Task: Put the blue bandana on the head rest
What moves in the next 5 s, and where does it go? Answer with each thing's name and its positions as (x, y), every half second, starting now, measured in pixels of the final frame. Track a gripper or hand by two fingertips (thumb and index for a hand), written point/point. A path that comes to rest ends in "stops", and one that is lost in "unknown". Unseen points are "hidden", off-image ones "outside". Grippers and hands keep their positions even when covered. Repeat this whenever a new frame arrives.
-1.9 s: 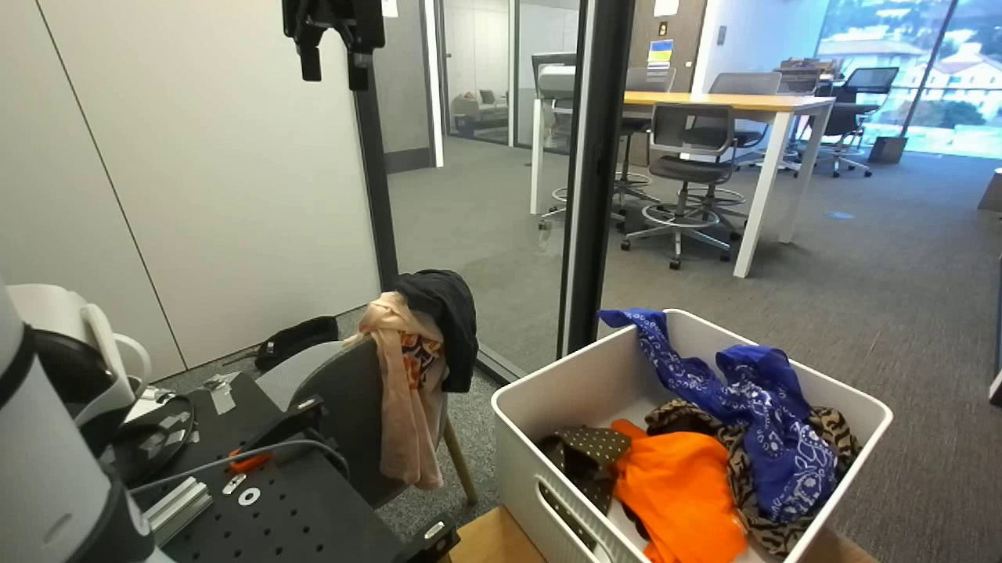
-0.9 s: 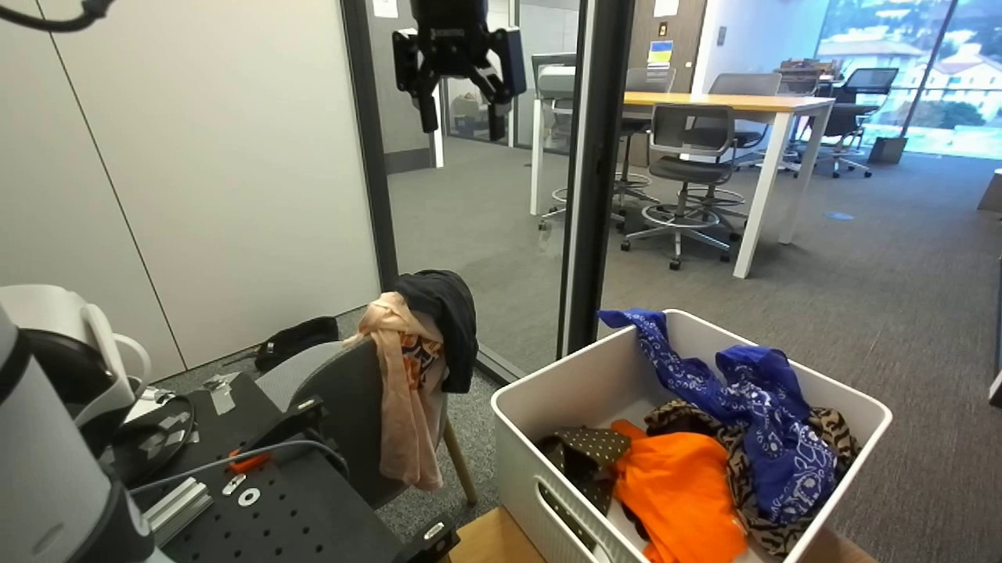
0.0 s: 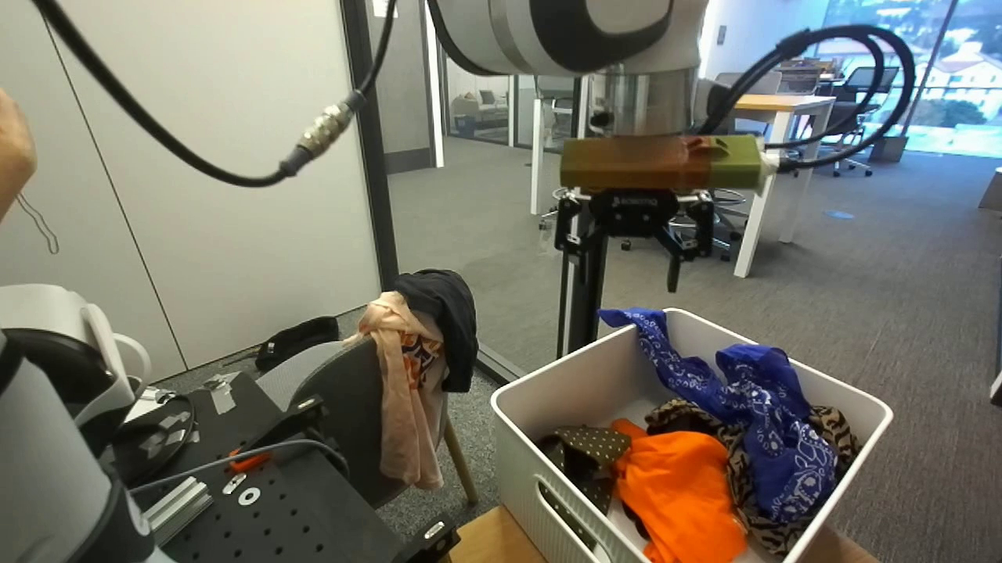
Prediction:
blue bandana: (751, 410) (751, 410) (751, 410) (751, 410) (755, 412) (756, 414) (751, 412) (746, 410) (717, 402) (661, 356) (562, 283)
white VR controller: hidden (25, 147) (57, 158) (70, 171) (65, 182) (64, 185) hidden hidden hidden hidden hidden
human hand: outside (56, 141)/(22, 156) (89, 155)/(54, 166) (102, 169)/(67, 179) (98, 180)/(59, 192) (97, 183)/(58, 194) outside outside outside outside outside
gripper: (665, 286)/(584, 280) (742, 373)/(658, 370) (790, 428)/(707, 423) (837, 447)/(753, 445) (841, 456)/(773, 453) (828, 455)/(809, 455) (796, 473)/(782, 472) (789, 453)/(777, 451) (732, 385)/(719, 382) (628, 252)/(617, 247) (542, 134)/(532, 129)

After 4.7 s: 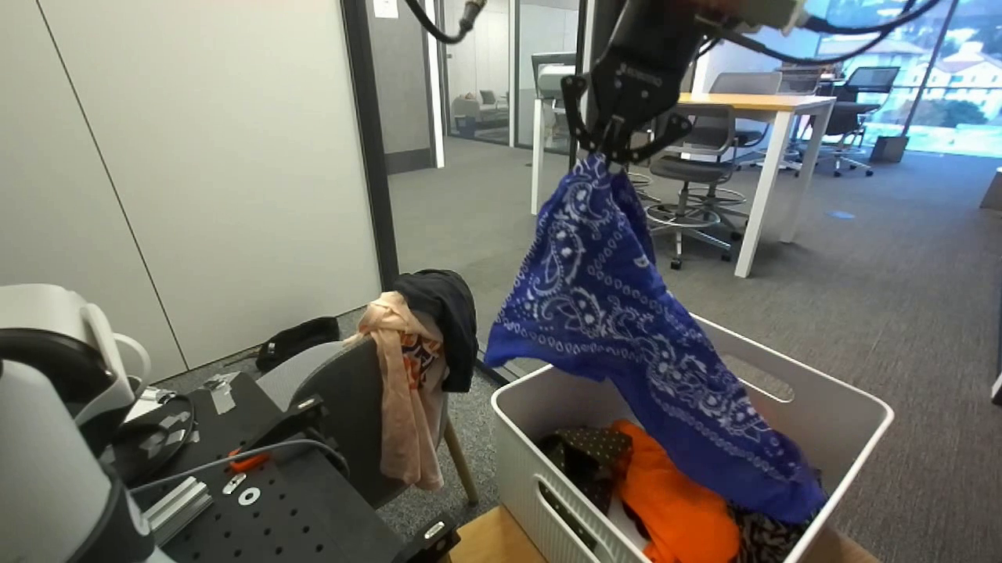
blue bandana: (634, 332) (503, 241) (420, 149) (390, 174) (370, 229) (335, 278) (326, 312) (326, 327) (327, 342) (335, 349) (344, 357)
gripper: (588, 192)/(577, 187) (498, 83)/(487, 78) outside outside (351, 31)/(340, 22) (313, 120)/(303, 112) (287, 177)/(279, 170) (278, 205)/(270, 199) (288, 228)/(281, 223) (308, 247)/(302, 242) (326, 256)/(321, 251)

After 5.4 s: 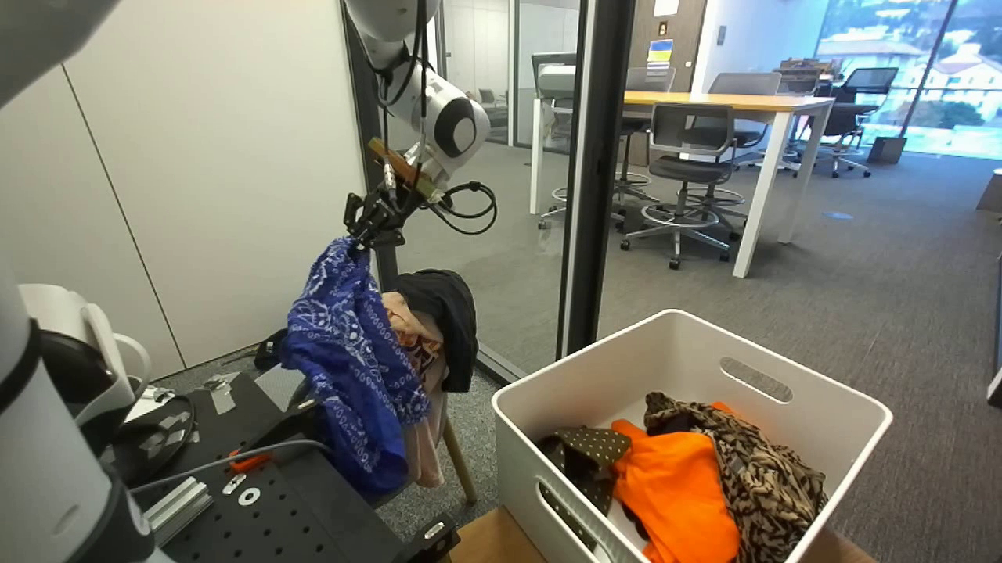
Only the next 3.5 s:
blue bandana: (351, 363) (352, 372) (354, 382) stops
gripper: (344, 258)/(339, 253) (363, 266)/(357, 262) (374, 272)/(358, 264) (385, 249)/(343, 234) (382, 206)/(333, 194) (395, 143)/(348, 139) (410, 16)/(368, 34) outside

